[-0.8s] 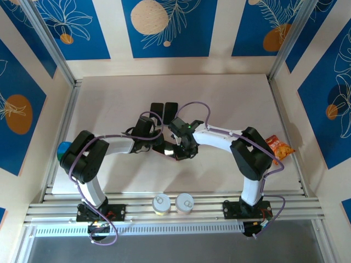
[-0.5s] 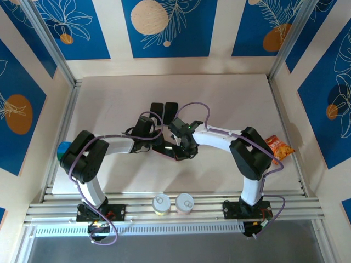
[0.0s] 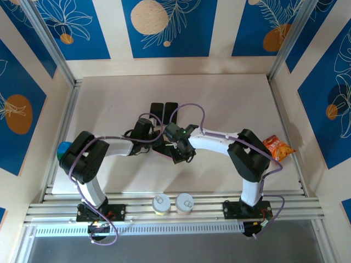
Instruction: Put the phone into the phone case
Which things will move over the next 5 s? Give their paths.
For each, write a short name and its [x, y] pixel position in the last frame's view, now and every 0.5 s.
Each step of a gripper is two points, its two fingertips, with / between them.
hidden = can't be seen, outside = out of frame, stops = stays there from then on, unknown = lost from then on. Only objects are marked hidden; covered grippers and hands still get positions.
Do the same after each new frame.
black smartphone: [167, 150] [167, 150] [167, 151] [167, 151] [167, 150] [167, 149] [173, 146] [186, 150] [186, 150] [186, 148] [187, 140]
pink phone case: [167, 151] [167, 151] [167, 151] [167, 151] [167, 151] [167, 150] [173, 147] [186, 150] [186, 150] [186, 149] [187, 141]
robot's left gripper: [162, 139]/[162, 139] [162, 138]/[162, 138] [159, 140]/[159, 140] [156, 142]/[156, 142] [154, 146]/[154, 146] [155, 146]/[155, 146] [166, 138]/[166, 138] [183, 137]/[183, 137] [176, 126]/[176, 126] [162, 139]/[162, 139] [157, 141]/[157, 141]
robot's right gripper: [180, 161]/[180, 161] [180, 162]/[180, 162] [182, 156]/[182, 156] [182, 146]/[182, 146] [182, 148]/[182, 148] [182, 151]/[182, 151] [187, 153]/[187, 153] [198, 162]/[198, 162] [193, 156]/[193, 156] [186, 154]/[186, 154] [188, 143]/[188, 143]

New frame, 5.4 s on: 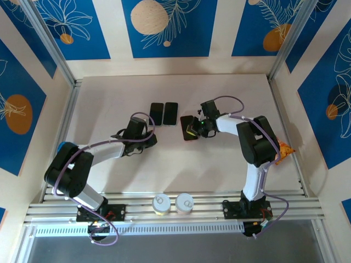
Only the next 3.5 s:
black smartphone: [189, 128] [187, 121] [185, 117] stops
pink phone case: [189, 129] [187, 121] [185, 118] stops
robot's left gripper: [155, 140]/[155, 140] [153, 139]/[153, 139] [152, 140]/[152, 140] [130, 134]/[147, 130] [100, 128]/[121, 127] [98, 126]/[118, 126] [103, 128]/[122, 128] [102, 126]/[121, 126]
robot's right gripper: [189, 131]/[189, 131] [186, 122]/[186, 122] [183, 119]/[183, 119] [189, 107]/[203, 109] [224, 124]/[241, 127] [224, 124]/[242, 126] [221, 124]/[238, 123] [221, 123]/[238, 122]

